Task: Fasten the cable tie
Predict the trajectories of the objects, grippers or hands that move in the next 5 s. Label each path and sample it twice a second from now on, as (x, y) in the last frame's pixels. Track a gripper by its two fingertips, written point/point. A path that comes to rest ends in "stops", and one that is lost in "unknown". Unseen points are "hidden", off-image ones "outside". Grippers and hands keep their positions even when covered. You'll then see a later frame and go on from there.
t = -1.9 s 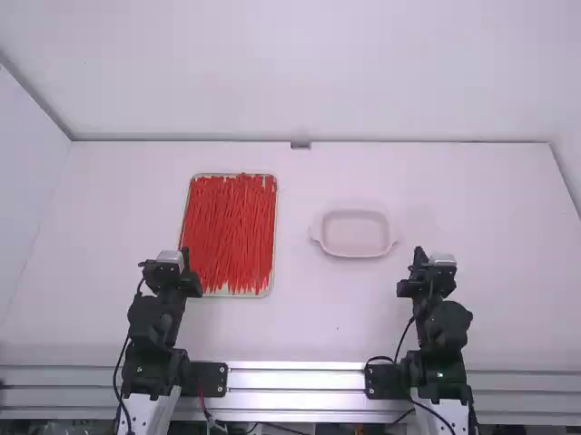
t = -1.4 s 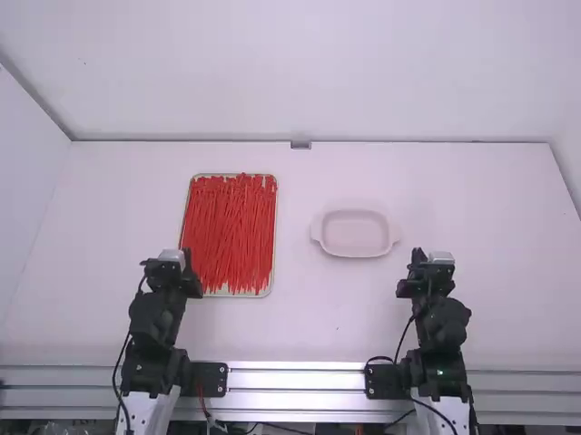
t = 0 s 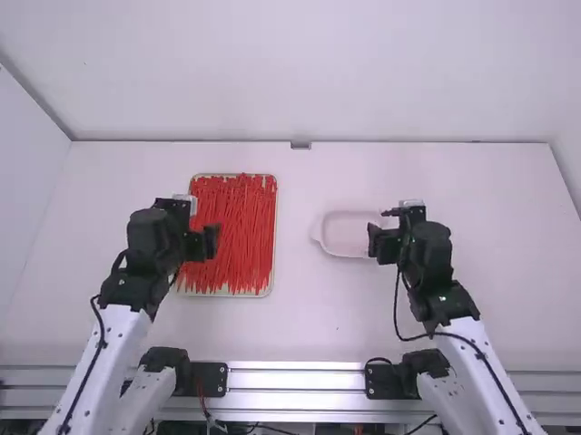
robot's left gripper: (188, 224)/(219, 227) (191, 217)/(228, 217) (193, 214)/(230, 214) (193, 193)/(230, 194) (203, 179)/(237, 179) (209, 178)/(242, 178) (217, 181)/(249, 182) (225, 186)/(256, 187) (228, 191)/(258, 194) (224, 188)/(255, 192) (213, 191)/(246, 193)
robot's right gripper: (368, 225)/(400, 222) (352, 217)/(389, 213) (347, 220)/(383, 216) (346, 219)/(383, 214) (346, 220)/(383, 215) (347, 221)/(383, 216) (346, 221)/(383, 216) (340, 224)/(376, 216) stops

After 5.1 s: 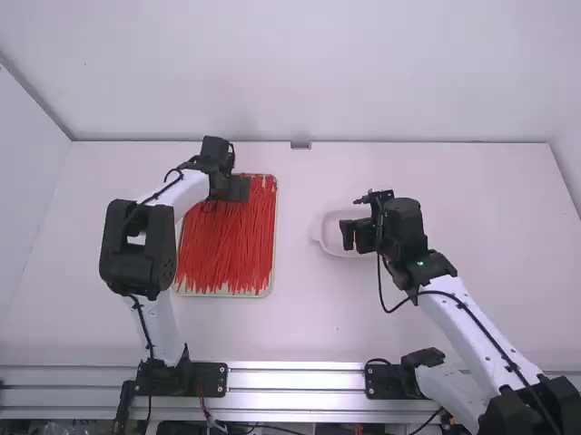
robot's left gripper: (213, 190)/(245, 192) (216, 177)/(250, 179) (217, 177)/(251, 180) (218, 177)/(251, 179) (219, 186)/(252, 188) (219, 206)/(252, 208) (216, 180)/(251, 182) (217, 175)/(251, 175) (222, 184)/(254, 183) (227, 185)/(250, 184) (230, 190)/(247, 189)

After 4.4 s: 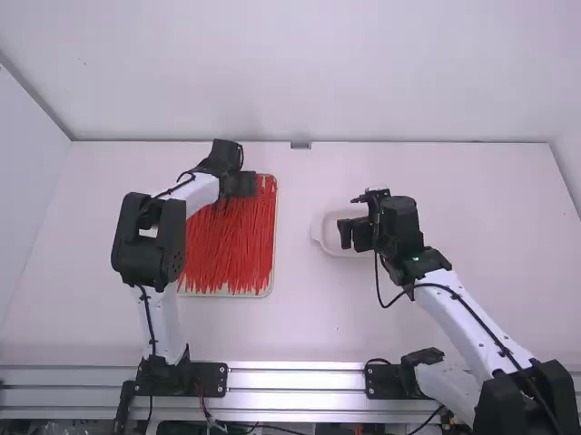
robot's left gripper: (225, 185)/(252, 184) (229, 190)/(248, 189) (229, 191)/(247, 190) (231, 187)/(245, 187) (233, 188)/(242, 187) (234, 188)/(241, 188) (234, 190)/(241, 189) stops

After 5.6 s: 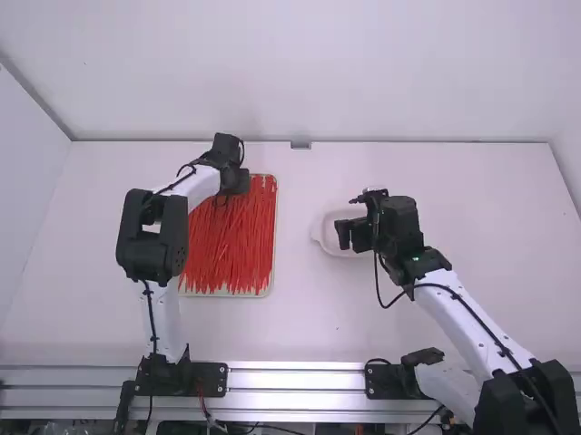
red cable tie: (232, 223) (225, 207) (214, 195) (207, 208) (216, 211) (251, 211) (278, 213) (291, 213) (299, 210) (305, 207) (322, 198)
robot's left gripper: (236, 185)/(237, 185) (228, 169)/(229, 169) (199, 116)/(200, 116) (190, 131)/(192, 131) (211, 154)/(212, 154) (249, 155)/(251, 155) (276, 156)/(277, 157) (289, 160)/(290, 161) (289, 160)/(290, 161) (281, 156)/(299, 165) (258, 144)/(287, 163)
robot's right gripper: (336, 224)/(371, 215) (336, 224)/(371, 215) (336, 223)/(371, 215) (335, 222)/(370, 214) (320, 210)/(352, 201) (294, 205)/(322, 189) (279, 209)/(308, 189) (285, 201)/(305, 190) (296, 195)/(296, 195) (303, 191)/(303, 191) (318, 186)/(318, 186)

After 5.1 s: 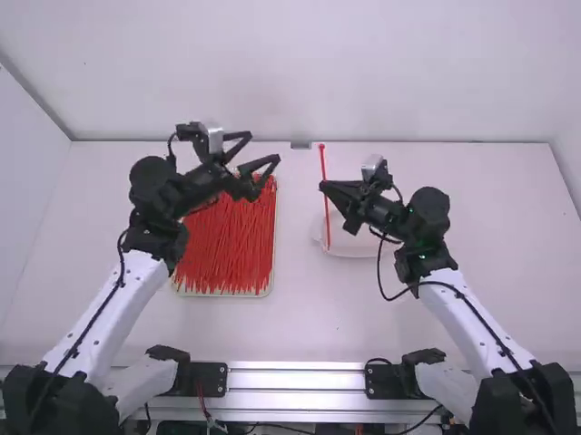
red cable tie: (325, 196) (320, 199) (316, 194) (315, 189) (313, 189) (313, 187) (313, 187) (304, 188) (278, 169) (281, 162) (280, 176)
robot's left gripper: (251, 134)/(278, 157) (276, 123)/(283, 163) (312, 138)/(306, 171) (317, 134)/(313, 162) (324, 143)/(321, 162) (323, 148)/(322, 154) (323, 150)/(323, 150) (310, 132)/(310, 132) (276, 112)/(276, 112) (281, 102)/(281, 102) (287, 116)/(287, 116)
robot's right gripper: (321, 185)/(321, 185) (316, 189)/(316, 189) (314, 182)/(314, 182) (310, 182)/(310, 182) (310, 182)/(310, 182) (310, 182)/(310, 182) (310, 182)/(310, 182) (309, 197)/(328, 157) (296, 224)/(311, 172) (298, 225)/(312, 175) (302, 235)/(309, 204)

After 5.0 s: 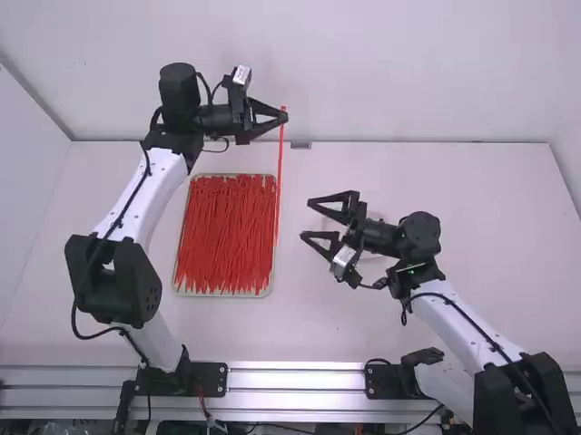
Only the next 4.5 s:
red cable tie: (280, 176) (291, 194) (300, 202) (300, 201) (301, 200) (301, 199) (304, 193) (307, 187) (306, 182) (308, 173)
robot's left gripper: (287, 116)/(287, 116) (304, 134)/(304, 134) (315, 142)/(315, 142) (315, 142)/(315, 142) (315, 142)/(315, 142) (315, 141)/(315, 141) (315, 142)/(315, 142) (315, 142)/(315, 142) (316, 136)/(316, 136) (317, 129)/(317, 129)
robot's right gripper: (302, 235)/(309, 204) (303, 234)/(306, 216) (294, 237)/(297, 220) (294, 235)/(295, 230) (294, 236)/(294, 236) (294, 234)/(294, 234) (298, 230)/(298, 230) (300, 220)/(300, 220) (301, 220)/(301, 220) (312, 191)/(312, 191)

